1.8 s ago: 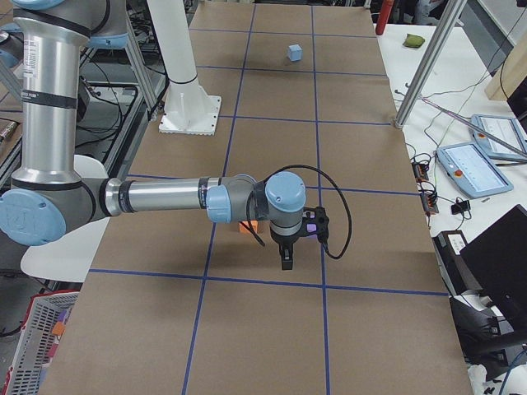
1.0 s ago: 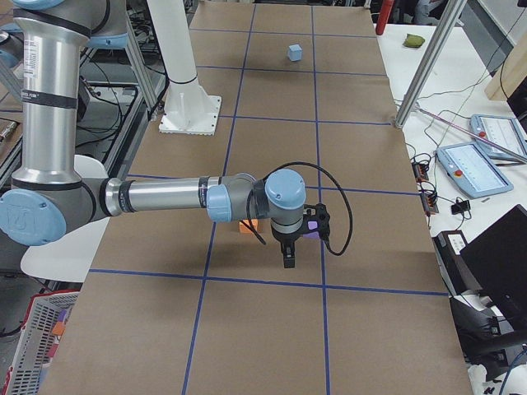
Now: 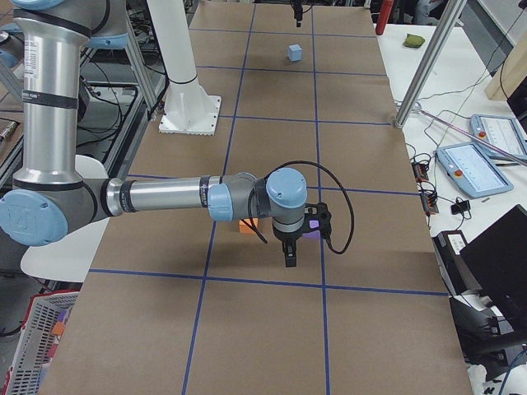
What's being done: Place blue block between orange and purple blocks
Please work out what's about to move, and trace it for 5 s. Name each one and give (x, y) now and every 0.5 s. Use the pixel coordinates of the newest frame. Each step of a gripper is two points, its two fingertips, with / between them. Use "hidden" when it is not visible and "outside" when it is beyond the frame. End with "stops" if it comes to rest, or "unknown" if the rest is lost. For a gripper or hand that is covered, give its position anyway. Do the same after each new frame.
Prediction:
light blue block: (295, 53) (295, 53) (295, 53) (295, 51) (294, 47) (294, 44) (292, 51) (289, 62) (287, 69) hidden hidden
robot's left gripper: (294, 21)/(296, 29) (294, 38)/(298, 46) (293, 45)/(297, 54) (289, 48)/(292, 56) (288, 51)/(291, 58) (288, 47)/(290, 52) (289, 33)/(291, 37) (288, 47)/(290, 51) (280, 79)/(281, 85) (280, 108)/(280, 114) (282, 114)/(282, 121)
robot's right gripper: (287, 232)/(290, 261) (287, 233)/(290, 261) (287, 233)/(291, 261) (287, 233)/(290, 262) (287, 233)/(290, 262) (288, 232)/(291, 260) (287, 231)/(290, 260) (288, 230)/(289, 259) (290, 226)/(291, 255) (292, 216)/(293, 244) (308, 175)/(308, 202)

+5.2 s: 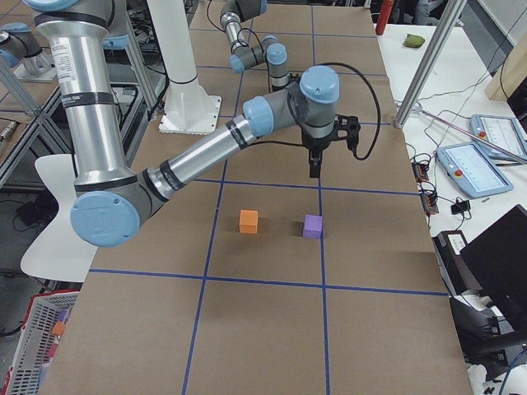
light blue block: hidden (286, 117) (286, 117) (286, 117) (286, 117) (286, 117) (286, 117) (286, 117) (287, 115) (292, 115) (300, 135)
robot's left gripper: (282, 114)/(282, 121) (283, 110)/(283, 121) (290, 95)/(292, 104) (298, 66)/(301, 75) (300, 39)/(301, 48) (303, 16)/(301, 25) (303, 12)/(300, 22) (302, 13)/(300, 22) (302, 13)/(300, 22) (303, 12)/(300, 21) (303, 3)/(298, 12)
robot's right gripper: (315, 150)/(314, 175) (316, 97)/(314, 118) (306, 75)/(304, 94) (296, 66)/(294, 82) (294, 77)/(293, 91) (294, 91)/(295, 105) (289, 103)/(289, 115) (285, 109)/(286, 121) (284, 112)/(285, 121) (292, 105)/(292, 113) (306, 115)/(307, 124)

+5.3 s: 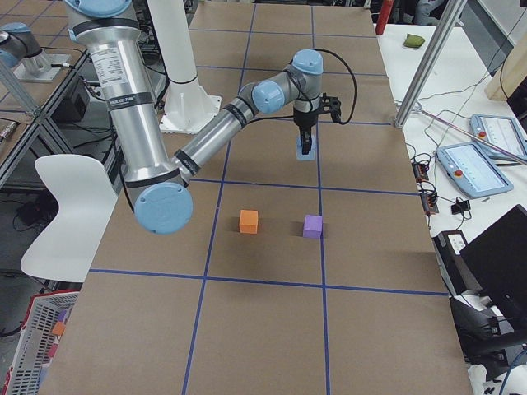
light blue block: (306, 148) (297, 184) (290, 210) (285, 217) (282, 220) stops
robot's right gripper: (304, 142)/(305, 153) (292, 183)/(293, 195) (289, 205)/(290, 217) (283, 211)/(284, 223) (280, 216)/(281, 228) (279, 216)/(280, 227) (278, 216)/(279, 228) (278, 214)/(279, 230) (281, 203)/(282, 223) (295, 195)/(298, 219) (293, 224)/(301, 252)

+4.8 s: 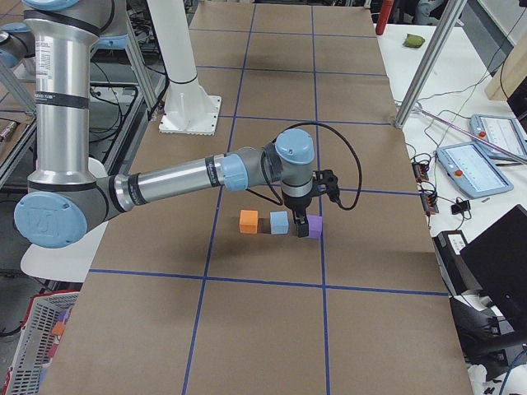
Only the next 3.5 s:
robot's left gripper: outside/(298, 4) outside/(294, 3) outside stops
robot's right gripper: (295, 210)/(301, 235) (285, 241)/(293, 270) (273, 255)/(279, 285) stops

